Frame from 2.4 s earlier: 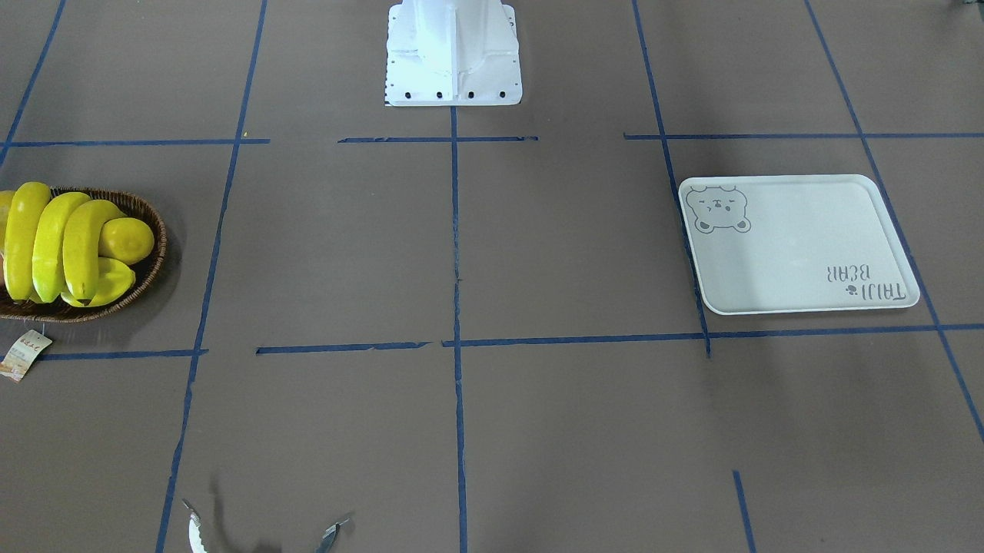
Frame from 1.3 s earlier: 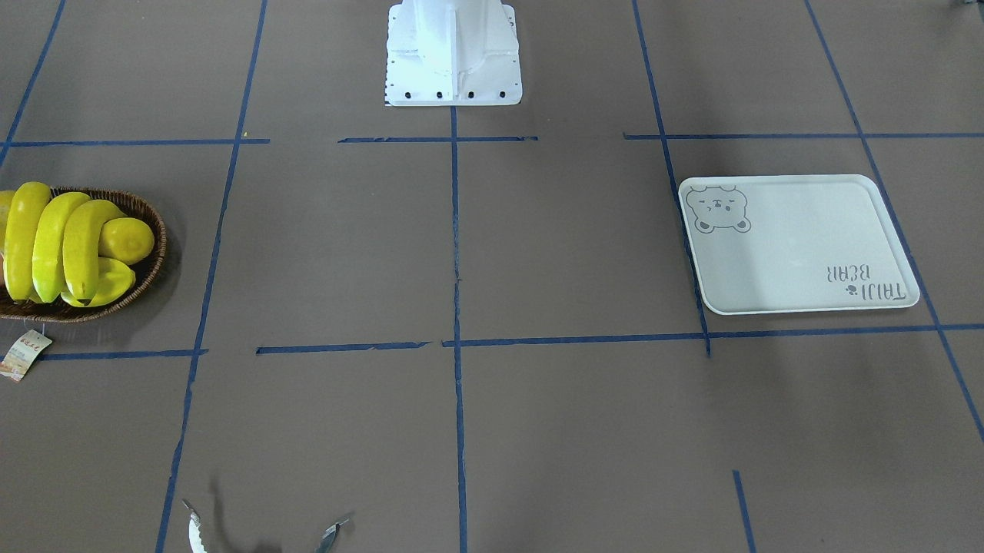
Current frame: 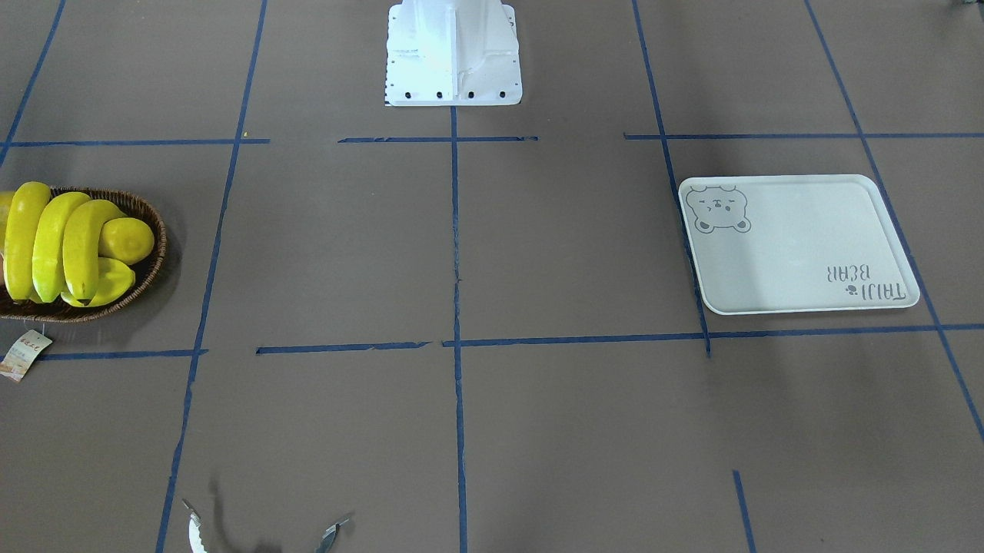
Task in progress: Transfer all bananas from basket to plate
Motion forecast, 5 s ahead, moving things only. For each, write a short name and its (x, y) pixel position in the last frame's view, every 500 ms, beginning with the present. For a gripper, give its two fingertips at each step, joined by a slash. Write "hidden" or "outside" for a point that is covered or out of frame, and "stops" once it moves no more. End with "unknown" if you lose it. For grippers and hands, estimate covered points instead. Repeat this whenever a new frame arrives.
yellow banana: (22, 238) (22, 238) (22, 238) (22, 238) (22, 238) (21, 239) (21, 241) (19, 241) (13, 229) (5, 171) (101, 198)
robot's right gripper: outside outside outside (42, 192)/outside (54, 199)/(1, 208) (51, 202)/(6, 210) (49, 204)/(7, 211) (43, 205)/(16, 210) (33, 192)/(5, 197) (1, 175)/outside (30, 163)/(5, 177)

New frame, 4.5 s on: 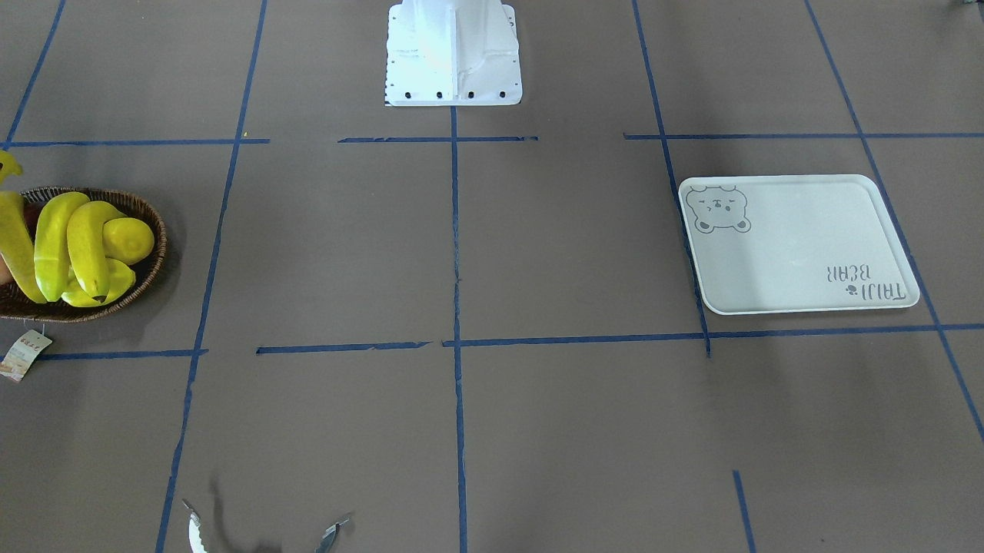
yellow banana: (5, 167) (106, 200) (209, 231) (367, 196) (411, 175) (440, 156) (470, 136) (478, 131) (480, 129) (484, 131) (489, 137)
robot's left gripper: outside outside outside/(982, 246) (882, 266)/(843, 264) (740, 236)/(710, 235) (623, 200)/(595, 196) (543, 161)/(516, 149) (495, 137)/(466, 121) (480, 134)/(452, 119) (469, 139)/(455, 132) (471, 141)/(457, 135)
robot's right gripper: (1, 173)/outside (36, 164)/(11, 178) (223, 179)/(198, 193) (383, 148)/(358, 162) (466, 99)/(444, 118) (482, 86)/(460, 106) (484, 84)/(462, 104) (485, 83)/(463, 102) (487, 79)/(465, 99) (487, 78)/(465, 98) (493, 63)/(455, 99)

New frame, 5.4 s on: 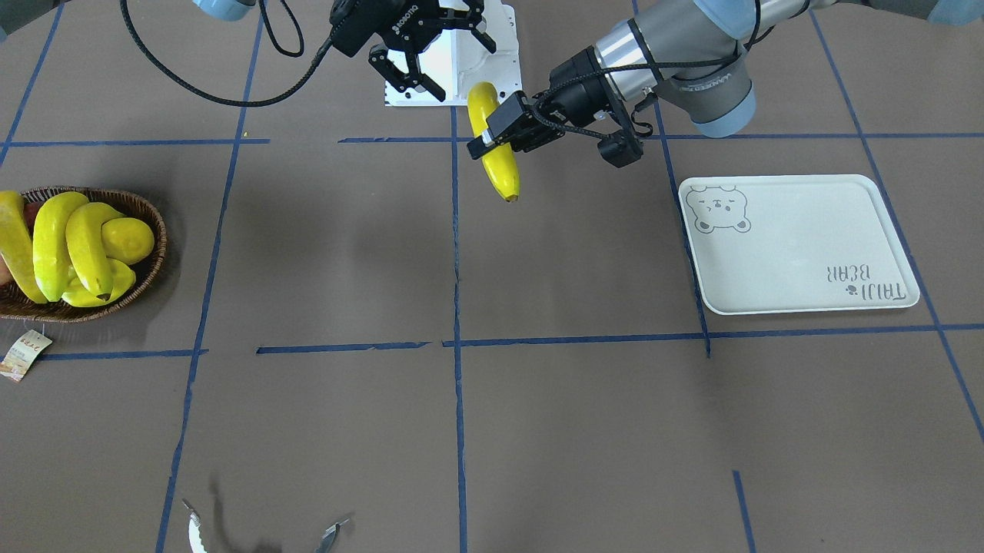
yellow banana: (494, 141) (607, 183) (719, 224) (775, 231) (830, 238) (856, 248) (850, 256) stops
robot's left gripper: (486, 158)/(472, 154) (583, 215)/(567, 214) (718, 240)/(700, 243) (828, 232)/(809, 237) (857, 253)/(837, 259) (867, 252)/(837, 260) (893, 251)/(845, 262) (958, 256)/(900, 261) (955, 244)/(899, 245) (951, 232)/(896, 231) (947, 227)/(893, 226)
robot's right gripper: (494, 52)/(448, 97) (486, 62)/(439, 105) (461, 90)/(413, 128) (455, 98)/(407, 135) (454, 99)/(406, 136) (455, 96)/(406, 134) (453, 97)/(404, 135) (419, 124)/(366, 154) (317, 169)/(253, 185) (186, 189)/(117, 200) (100, 186)/(30, 197)

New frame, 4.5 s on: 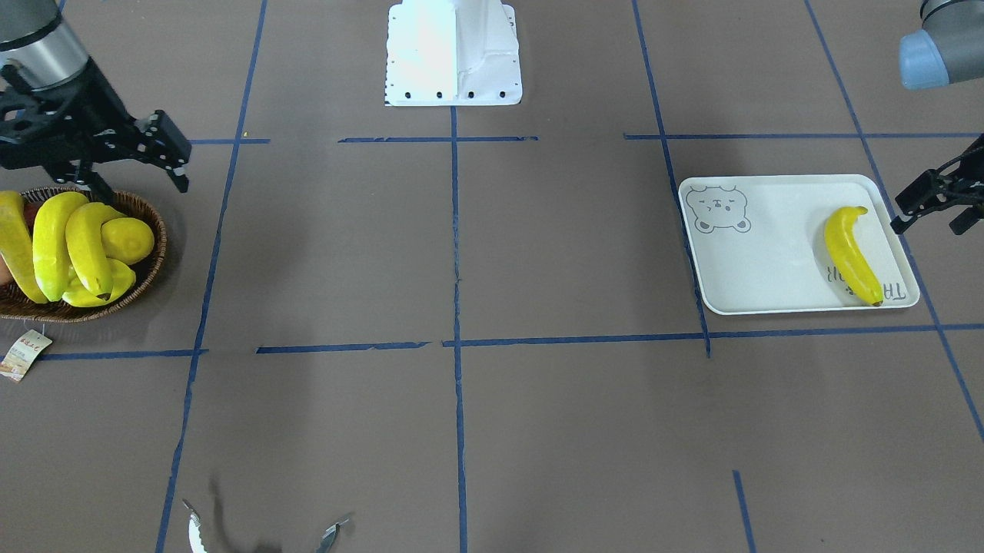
robot's right gripper: (179, 188)/(110, 200) (98, 185)/(27, 196) (77, 183)/(11, 192) (73, 181)/(15, 193) (75, 189)/(26, 200) (78, 200)/(29, 212) (80, 210)/(31, 221) (74, 214)/(29, 224) (69, 216)/(34, 224) (67, 217)/(36, 224) (41, 211)/(17, 216)

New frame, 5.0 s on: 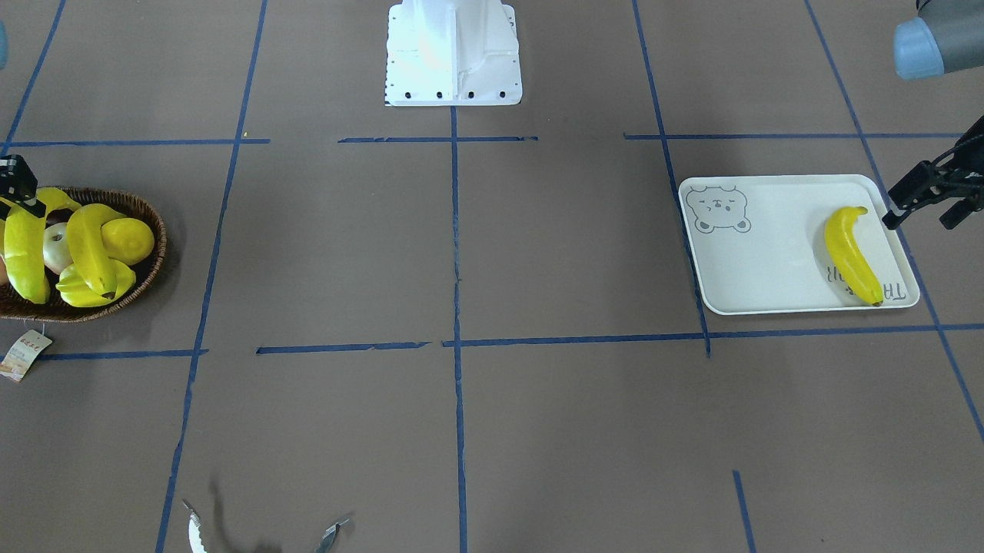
greenish-yellow banana: (28, 243) (91, 227) (154, 211) (229, 195) (362, 174) (419, 154) (433, 147) (443, 142) (452, 137) stops
robot's left gripper: (942, 226)/(888, 226) (938, 224)/(886, 224) (926, 231)/(875, 231) (803, 240)/(757, 240) (672, 210)/(634, 203) (546, 178)/(510, 162) (504, 164)/(467, 144) (487, 162)/(449, 142) (470, 149)/(431, 129) (461, 144)/(426, 126) (450, 144)/(433, 136)
robot's right gripper: (45, 213)/(21, 218) (28, 178)/(4, 184) (88, 165)/(63, 175) (242, 164)/(218, 175) (373, 141)/(349, 151) (432, 122)/(409, 133) (446, 114)/(423, 126) (457, 104)/(435, 117) stops

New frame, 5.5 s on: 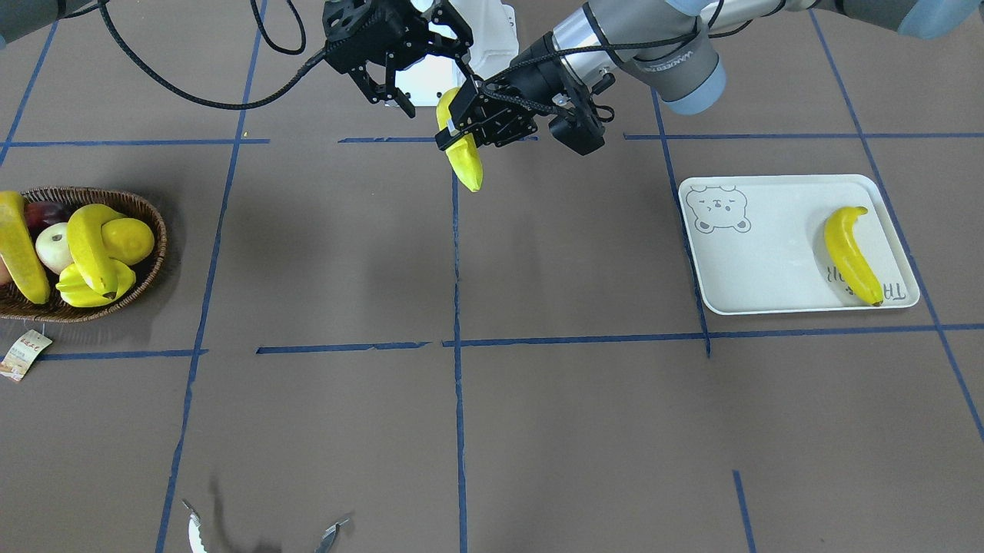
greenish-yellow banana: (460, 140) (557, 160) (654, 180) (753, 202) (793, 228) (824, 253) stops
robot's left gripper: (456, 151)/(439, 144) (533, 195)/(515, 194) (647, 196)/(626, 199) (755, 215)/(734, 221) (824, 258)/(804, 264) (833, 269)/(814, 275) (838, 261)/(821, 270) (838, 254)/(823, 264) (847, 245)/(814, 267) (834, 237)/(795, 257) (813, 222)/(771, 240)
robot's right gripper: (472, 82)/(417, 114) (466, 81)/(411, 114) (447, 95)/(391, 125) (430, 105)/(374, 133) (375, 133)/(318, 154) (335, 150)/(277, 170) (330, 152)/(272, 170) (325, 148)/(268, 167) (316, 150)/(258, 168) (235, 166)/(174, 181) (121, 192)/(51, 207)

